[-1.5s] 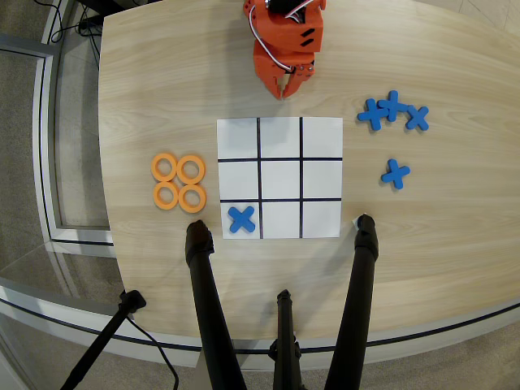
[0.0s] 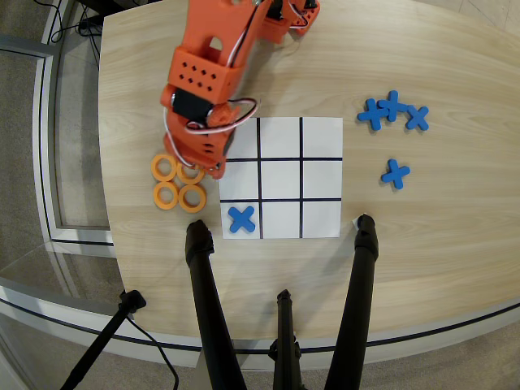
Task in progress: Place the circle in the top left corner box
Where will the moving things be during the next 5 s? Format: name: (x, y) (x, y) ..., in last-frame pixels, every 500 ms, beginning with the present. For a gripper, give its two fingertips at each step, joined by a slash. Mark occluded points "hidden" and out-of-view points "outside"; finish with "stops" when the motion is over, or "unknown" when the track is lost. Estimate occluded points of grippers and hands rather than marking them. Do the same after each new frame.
orange ring: (191, 169) hidden hidden hidden (199, 112) (269, 120) (323, 145) (331, 179) (334, 210) (326, 218) (322, 219)
gripper: (199, 167)/(216, 175) (195, 171)/(212, 179) (200, 162)/(216, 170) (206, 109)/(219, 119) (205, 104)/(207, 105) (283, 119)/(287, 119) (338, 144)/(342, 144) (343, 178)/(346, 179) (343, 213)/(346, 214) (335, 219)/(338, 220) (331, 218)/(334, 219)

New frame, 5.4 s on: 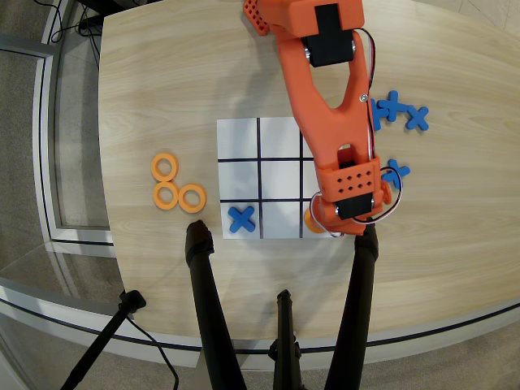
gripper: (328, 217)/(331, 218) (328, 215)/(334, 217) (331, 215)/(342, 218) (287, 117)/(300, 118) (277, 102)/(277, 102) (212, 58)/(212, 58) (203, 14)/(203, 14) stops

